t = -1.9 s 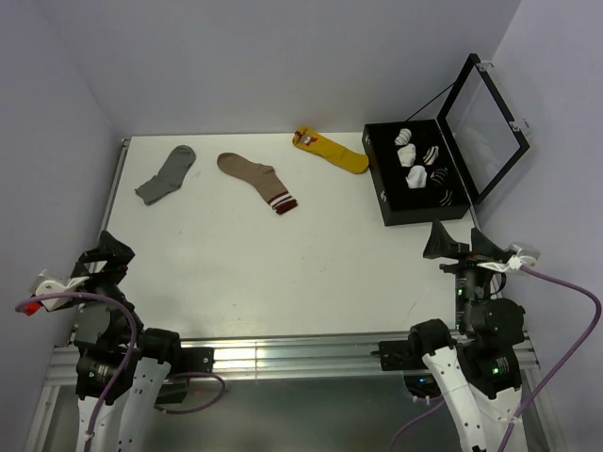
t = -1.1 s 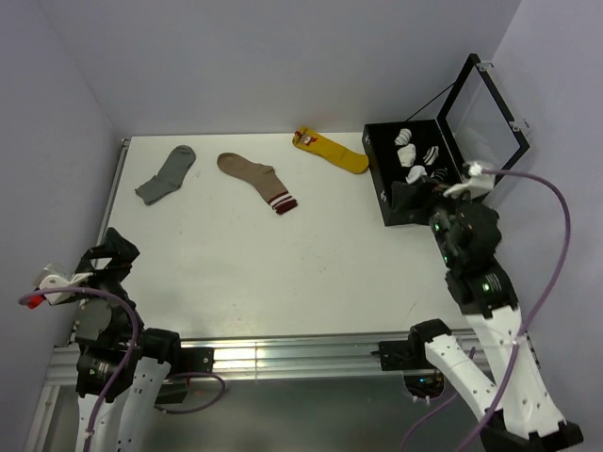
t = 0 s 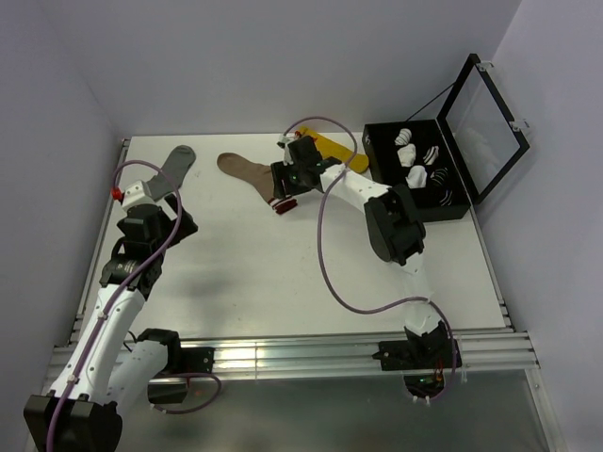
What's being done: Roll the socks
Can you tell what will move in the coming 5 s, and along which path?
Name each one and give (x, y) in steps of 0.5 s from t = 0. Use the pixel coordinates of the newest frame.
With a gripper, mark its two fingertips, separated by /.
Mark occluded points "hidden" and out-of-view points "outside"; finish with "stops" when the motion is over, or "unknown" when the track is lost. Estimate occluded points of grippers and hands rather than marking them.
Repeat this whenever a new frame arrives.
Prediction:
brown sock with striped cuff: (258, 179) (261, 192) (264, 205) (266, 214) (267, 214) (270, 214) (272, 215) (275, 215) (278, 215) (277, 217) (275, 222)
robot's left gripper: (158, 232)/(189, 216) (166, 228)/(196, 215) (182, 228)/(210, 217) (206, 220)/(233, 208) (239, 186)/(265, 175) (253, 189)/(277, 180) (263, 187)/(288, 181) (257, 172)/(284, 169) (201, 172)/(231, 159) (178, 219)/(208, 204) (164, 220)/(195, 204)
robot's right gripper: (275, 197)/(289, 193) (278, 231)/(292, 227) (272, 255)/(286, 248) (281, 251)/(290, 244) (273, 244)/(281, 237) (275, 253)/(283, 248) (265, 271)/(273, 265) (267, 256)/(277, 246) (280, 262)/(288, 250) (273, 265)/(279, 254) (257, 272)/(263, 262)

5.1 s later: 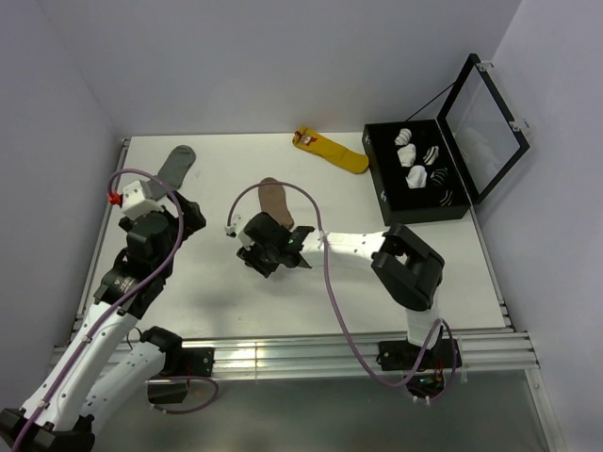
robot's left gripper: (163, 220)/(194, 204) (162, 220)/(193, 203) (162, 219)/(193, 203) (163, 221)/(193, 205) (166, 221)/(196, 206) (190, 242)/(218, 227) (213, 271)/(236, 254) (225, 265)/(241, 248) (234, 254)/(244, 241) (236, 252)/(245, 240) (236, 255)/(243, 245)
robot's right gripper: (257, 270)/(263, 260) (256, 267)/(261, 257) (257, 274)/(262, 264) (256, 270)/(259, 265) (254, 272)/(254, 272) (253, 269)/(253, 269) (256, 262)/(256, 262) stops

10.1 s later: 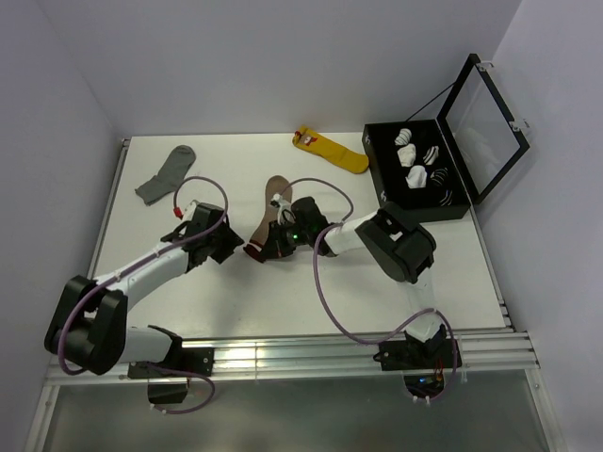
robot's left gripper: (232, 251)/(241, 241) (231, 265)/(244, 251) (239, 258)/(244, 252) (243, 252)/(246, 249) (248, 247)/(250, 244) stops
robot's right gripper: (258, 257)/(258, 257) (257, 256)/(257, 256) (258, 256)/(258, 256) (258, 256)/(258, 256) (257, 255)/(257, 255) (257, 254)/(259, 255) (258, 250)/(268, 247) (261, 256)/(270, 248) (264, 248)/(264, 247) (258, 254)/(258, 254) (266, 248)/(267, 248)

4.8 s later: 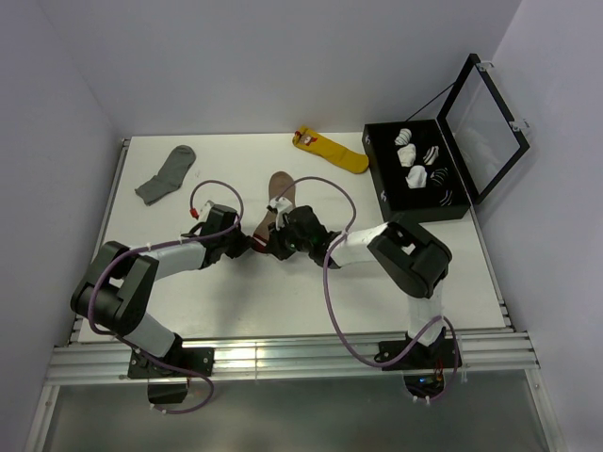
brown sock with striped cuff: (277, 213) (277, 212) (278, 212) (278, 212) (275, 213) (269, 216) (267, 220) stops
robot's left gripper: (250, 244)/(252, 242) (251, 244)/(253, 241) (250, 243)/(252, 241) (247, 244)/(249, 242) (242, 245)/(244, 242) (223, 250)/(235, 235) (225, 268)/(238, 253) (237, 260)/(248, 247) (237, 264)/(249, 247) (238, 262)/(245, 251) (241, 259)/(246, 250)
robot's right gripper: (266, 248)/(266, 248) (263, 250)/(266, 248) (257, 251)/(262, 246) (260, 251)/(266, 246) (260, 247)/(260, 247) (256, 256)/(256, 256) (261, 259)/(261, 259) stops

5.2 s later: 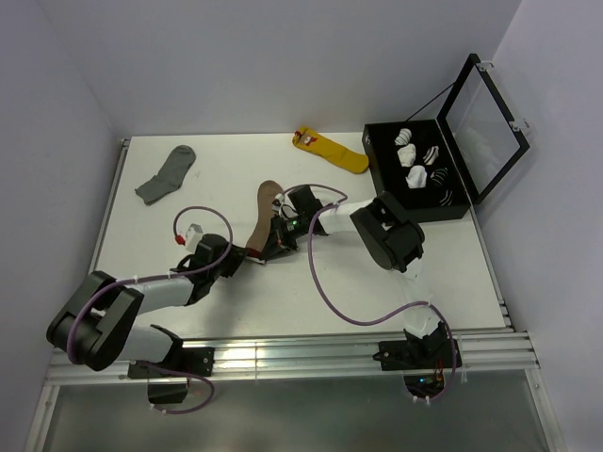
robot's left gripper: (242, 258)/(247, 251) (247, 252)/(248, 250) (244, 253)/(246, 252) (244, 254)/(246, 253) (246, 254)/(248, 253) (243, 255)/(248, 251) (229, 262)/(243, 246) (237, 260)/(248, 247) (243, 254)/(250, 246) (247, 252)/(249, 250) (248, 246)/(250, 245)
robot's right gripper: (260, 259)/(260, 259) (262, 257)/(269, 257) (262, 265)/(272, 255) (252, 263)/(262, 252) (253, 266)/(260, 259) (254, 263)/(254, 263) (259, 258)/(259, 258) (261, 259)/(261, 259) (262, 259)/(262, 259) (261, 254)/(267, 255) (262, 257)/(273, 249)

